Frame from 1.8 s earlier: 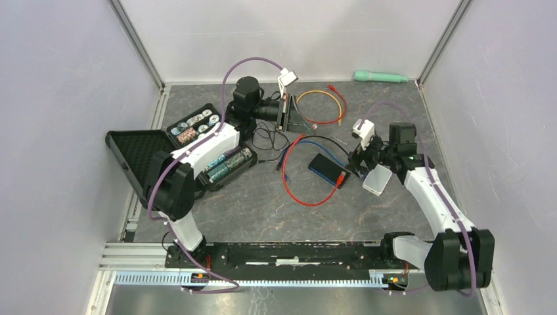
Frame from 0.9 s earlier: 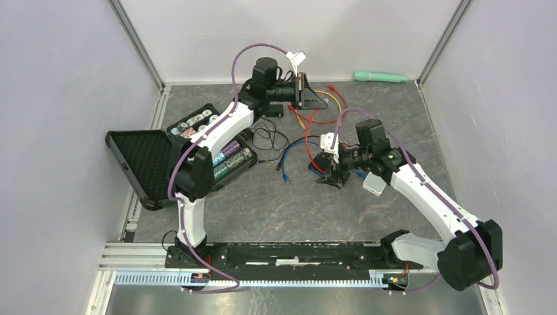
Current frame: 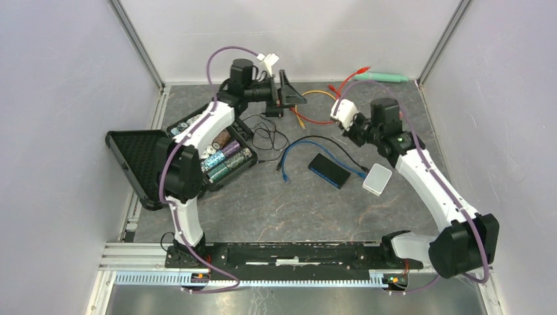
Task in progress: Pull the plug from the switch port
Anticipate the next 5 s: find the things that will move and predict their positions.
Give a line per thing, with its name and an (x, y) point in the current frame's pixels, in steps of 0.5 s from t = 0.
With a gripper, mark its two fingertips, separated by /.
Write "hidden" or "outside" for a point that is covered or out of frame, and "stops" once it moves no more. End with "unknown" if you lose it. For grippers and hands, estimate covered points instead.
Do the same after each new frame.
red ethernet cable: (348, 91) (401, 77) (391, 101) (384, 116) stops
black network switch: (329, 171) (329, 171) (329, 171) (329, 171) (329, 171) (329, 171) (329, 171) (328, 171) (318, 181) (305, 195) (284, 199)
robot's left gripper: (295, 105)/(305, 101) (253, 116)/(268, 118) (246, 121)/(262, 126) (246, 122)/(263, 126) (244, 123)/(261, 127) (250, 130)/(266, 134) (251, 134)/(266, 138) (248, 132)/(264, 137) (248, 133)/(264, 138) (238, 128)/(256, 133) (217, 119)/(236, 121)
robot's right gripper: (343, 130)/(343, 130) (373, 97)/(373, 97) (377, 109)/(377, 109) (368, 127)/(375, 120) (362, 132)/(375, 117) (348, 178)/(358, 160) (331, 185)/(336, 164) (320, 174)/(325, 153) (322, 178)/(327, 159) (311, 188)/(312, 171) (272, 209)/(267, 192)

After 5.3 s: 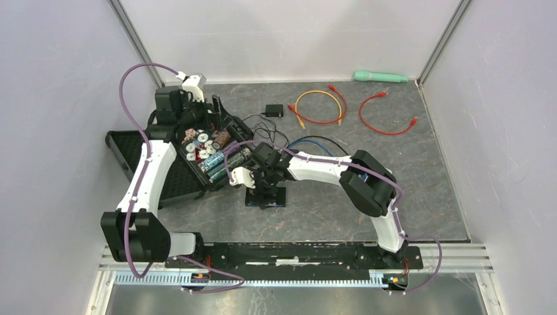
white network switch: (377, 179) (377, 179) (377, 179) (377, 179) (377, 179) (377, 179) (375, 178) (372, 177) (371, 175) (368, 170) (366, 161)
blue ethernet cable: (318, 157) (318, 157) (318, 157) (318, 157) (318, 157) (318, 157) (316, 157) (313, 157) (313, 156) (311, 154) (307, 153)
black ethernet cable: (320, 150) (320, 150) (320, 150) (320, 150) (320, 150) (320, 150) (318, 150) (315, 150) (314, 149) (312, 148) (308, 147)
robot's left gripper: (212, 116)/(231, 118) (226, 112)/(243, 117) (264, 130)/(278, 139) (266, 135)/(279, 144) (271, 140)/(283, 147) stops
robot's right gripper: (261, 208)/(258, 186) (301, 190)/(302, 166) (354, 182)/(366, 164) (359, 178)/(370, 161) (364, 181)/(380, 168) (369, 178)/(390, 171) (367, 175)/(387, 168) (367, 169)/(387, 161) (368, 183)/(387, 177) (361, 173)/(378, 169) (356, 161)/(375, 158)

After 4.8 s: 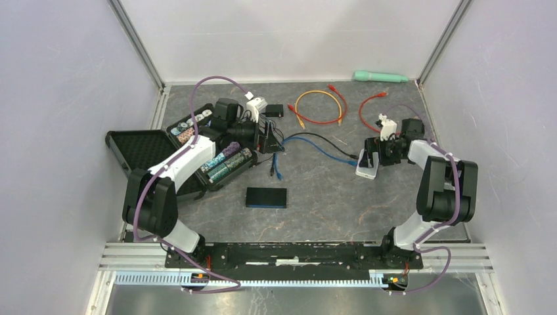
white network switch: (367, 164) (363, 158) (359, 157) (358, 158) (357, 157) (358, 173) (361, 181) (365, 183) stops
blue ethernet cable: (309, 153) (304, 152) (302, 152) (300, 152) (299, 152) (298, 165) (297, 172) (301, 172) stops
black ethernet cable: (310, 147) (305, 147) (303, 148) (301, 148) (300, 148) (297, 162) (295, 171) (297, 169) stops
robot's left gripper: (271, 143)/(283, 149) (270, 143)/(283, 149) (270, 144)/(283, 150) (270, 145)/(283, 150) (272, 145)/(285, 150) (306, 166)/(318, 171) (328, 168)/(339, 173) (337, 173)/(348, 177) (345, 177)/(355, 179) (350, 180)/(356, 181) (351, 182)/(355, 182)
robot's right gripper: (360, 165)/(378, 161) (356, 154)/(375, 153) (352, 152)/(371, 151) (348, 156)/(368, 155) (348, 155)/(366, 154) (348, 175)/(365, 170) (353, 181)/(368, 173) (356, 187)/(373, 176) stops

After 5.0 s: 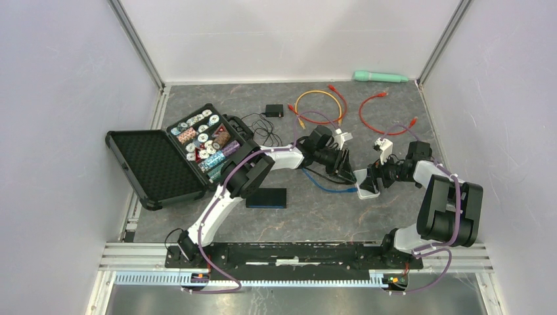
robot's right gripper: (360, 186)/(372, 175) (360, 185)/(371, 175) (360, 184)/(371, 174) (361, 183)/(371, 174) (360, 182)/(370, 172) (360, 182)/(370, 172) (360, 181)/(371, 172) (360, 181)/(371, 172) (363, 182)/(374, 172) (369, 198)/(378, 184) (368, 204)/(377, 187)

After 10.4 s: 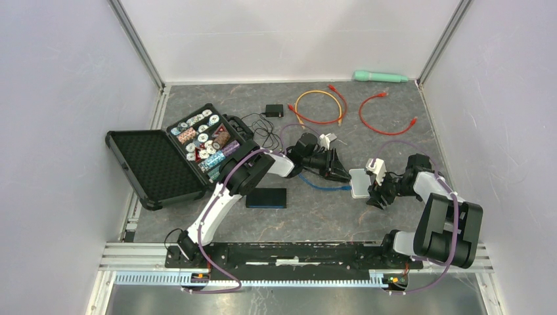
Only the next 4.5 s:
robot's right gripper: (365, 202)/(371, 189) (366, 201)/(371, 189) (366, 201)/(371, 189) (366, 201)/(371, 189) (364, 205)/(372, 186) (356, 177)/(369, 160) (348, 176)/(361, 160) (348, 180)/(360, 165) (347, 177)/(356, 165) (346, 177)/(355, 165)

